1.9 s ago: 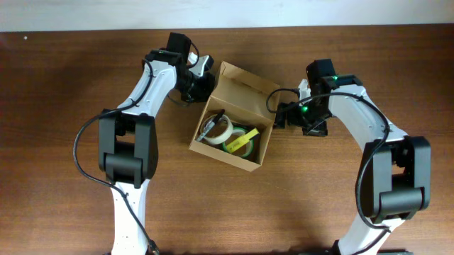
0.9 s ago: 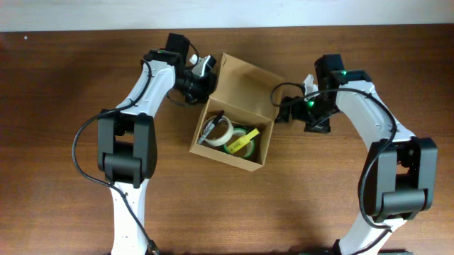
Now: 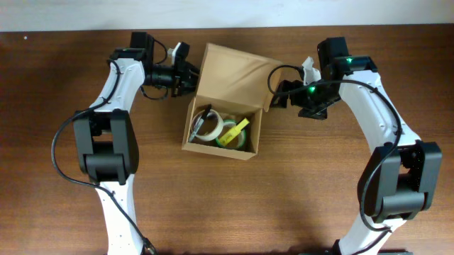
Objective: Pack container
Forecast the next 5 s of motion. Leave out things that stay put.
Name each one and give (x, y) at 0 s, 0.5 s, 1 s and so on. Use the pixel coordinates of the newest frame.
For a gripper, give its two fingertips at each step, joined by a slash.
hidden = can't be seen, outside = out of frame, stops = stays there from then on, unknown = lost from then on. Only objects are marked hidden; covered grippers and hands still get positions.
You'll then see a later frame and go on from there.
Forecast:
cardboard box with lid: (229, 104) (220, 136) stops
robot's left gripper: (211, 83)/(212, 79) (210, 81)/(211, 77) (208, 96)/(210, 92) (170, 78)/(172, 78) (139, 75)/(139, 75) (126, 113)/(126, 113) (127, 131)/(127, 131) (125, 130)/(125, 130) (125, 128)/(125, 128) stops
robot's right gripper: (272, 105)/(298, 113) (272, 106)/(298, 115) (273, 96)/(301, 105) (257, 106)/(262, 105) (238, 138)/(241, 136) (244, 159)/(247, 157) (246, 162)/(247, 162) (222, 149)/(222, 149) (226, 129)/(226, 129) (228, 129)/(228, 129) (228, 133)/(228, 133)

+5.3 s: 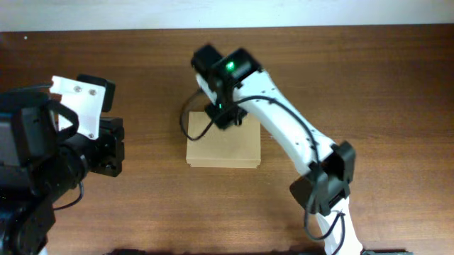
robot's left gripper: (121, 122)/(121, 122) (107, 125)/(107, 125) (52, 159)/(52, 159) outside outside outside outside outside outside outside/(29, 230) (92, 157)/(132, 155)
robot's right gripper: (227, 125)/(230, 123) (270, 56)/(286, 49) (421, 76)/(451, 73) outside outside outside (452, 218)/outside stops

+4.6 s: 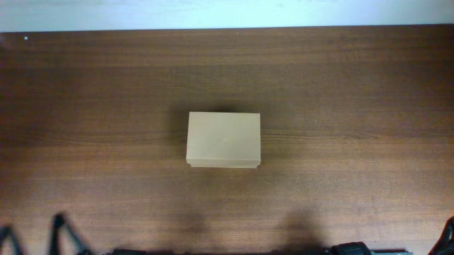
robot's left gripper: (6, 223)/(55, 211) (103, 156)/(141, 155) (118, 156)/(154, 156) (121, 160)/(156, 158) stops
robot's right gripper: (453, 218)/outside (453, 218)/outside (453, 218)/outside (453, 218)/outside (453, 218)/outside (453, 218)/outside (450, 137)/outside (316, 109)/(359, 97) (300, 149)/(335, 133) (302, 166)/(335, 151) (299, 187)/(329, 171)

